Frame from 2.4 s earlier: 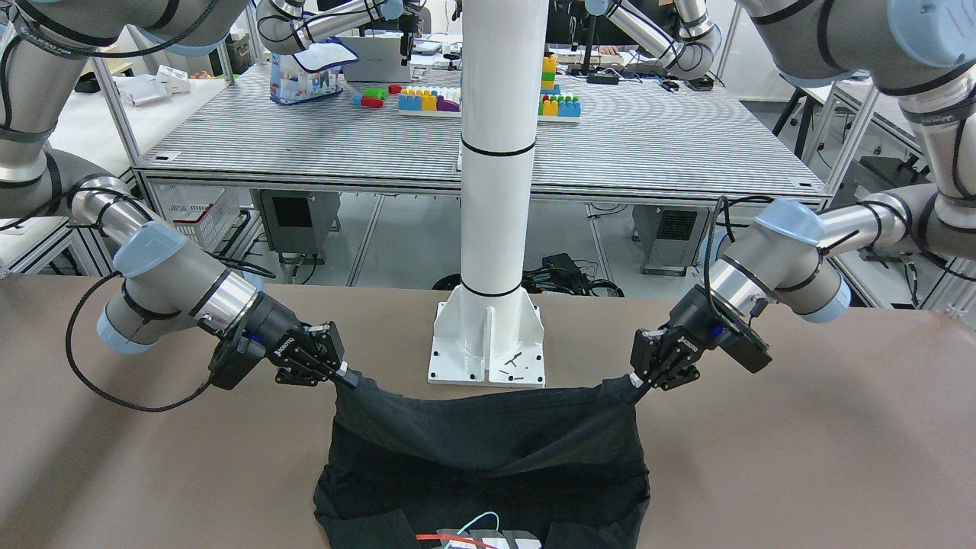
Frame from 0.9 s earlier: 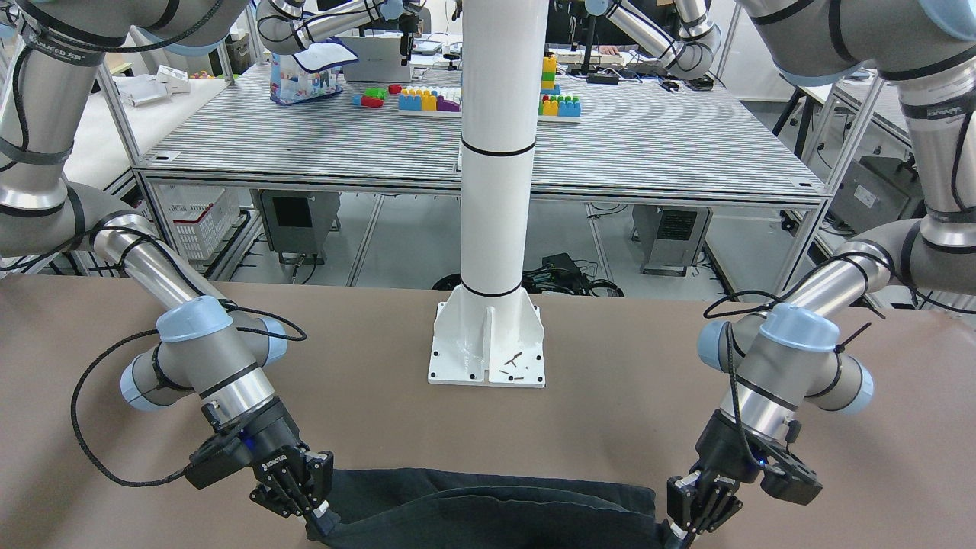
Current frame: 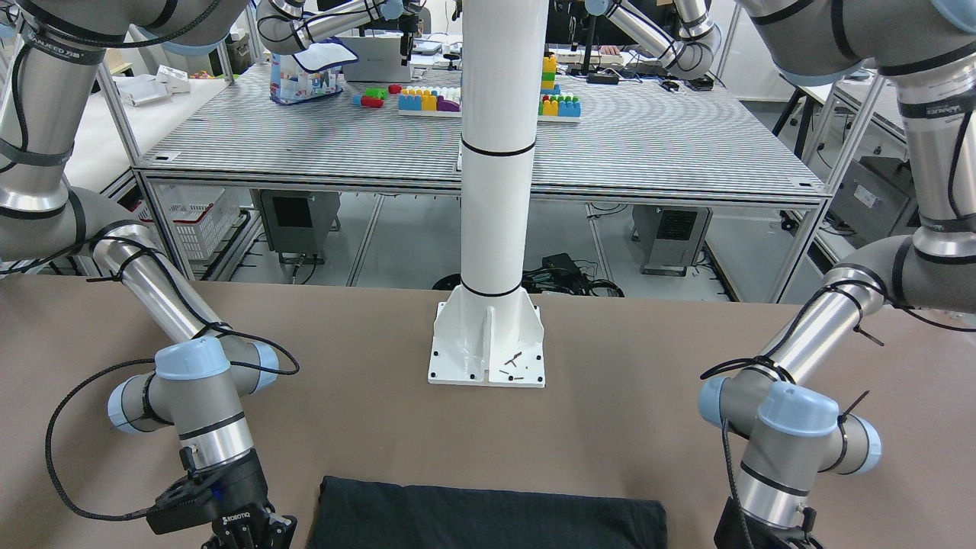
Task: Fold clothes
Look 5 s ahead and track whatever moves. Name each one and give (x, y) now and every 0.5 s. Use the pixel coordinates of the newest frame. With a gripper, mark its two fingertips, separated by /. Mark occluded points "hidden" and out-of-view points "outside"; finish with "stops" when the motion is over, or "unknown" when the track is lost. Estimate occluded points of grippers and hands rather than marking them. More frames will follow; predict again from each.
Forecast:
left gripper: outside outside outside outside outside outside outside outside (332, 502)/(293, 512) (333, 500)/(307, 506) (335, 497)/(320, 501)

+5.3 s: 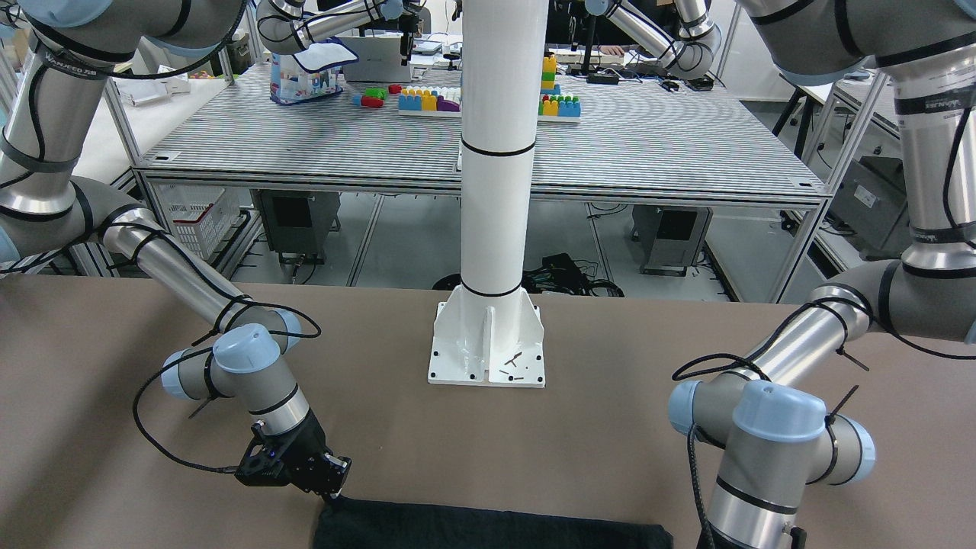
black garment: (488, 529) (469, 516) (451, 502) (464, 482) stops
left gripper: (336, 496)/(329, 497) (368, 449)/(363, 451) (401, 402)/(397, 405) (434, 360)/(429, 363) (443, 365)/(419, 373) (435, 384)/(395, 397) (416, 410)/(372, 424) (399, 434)/(352, 449) (397, 437)/(349, 452) stops
right gripper: outside outside outside outside outside outside outside (656, 544)/(704, 547) (651, 543)/(698, 547) (645, 541)/(692, 547) (652, 544)/(678, 547)

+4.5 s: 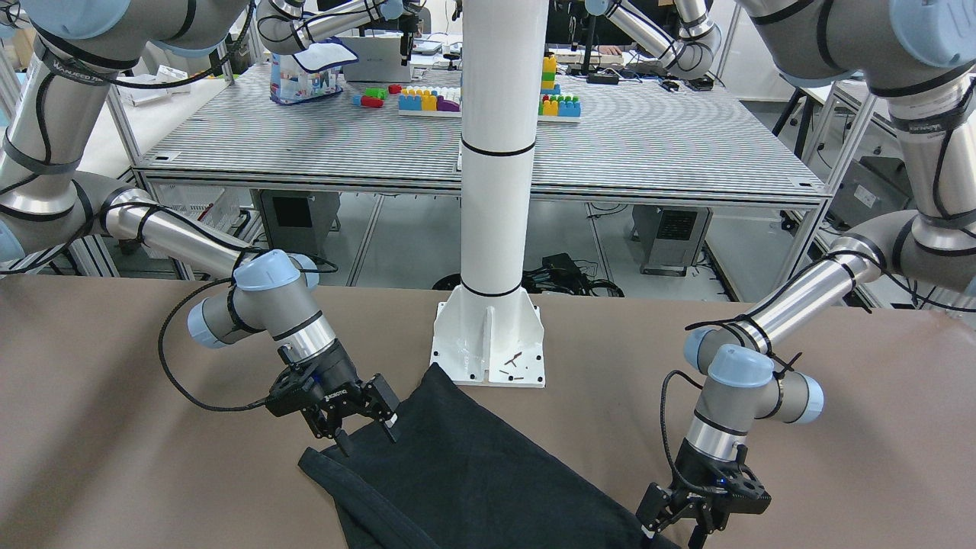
black garment: (467, 483) (467, 483) (467, 484) (468, 484) (469, 485) (477, 490) (487, 496) stops
right gripper: (645, 541)/(692, 547) (651, 544)/(678, 547) (657, 546)/(665, 547) outside outside outside outside outside outside outside outside

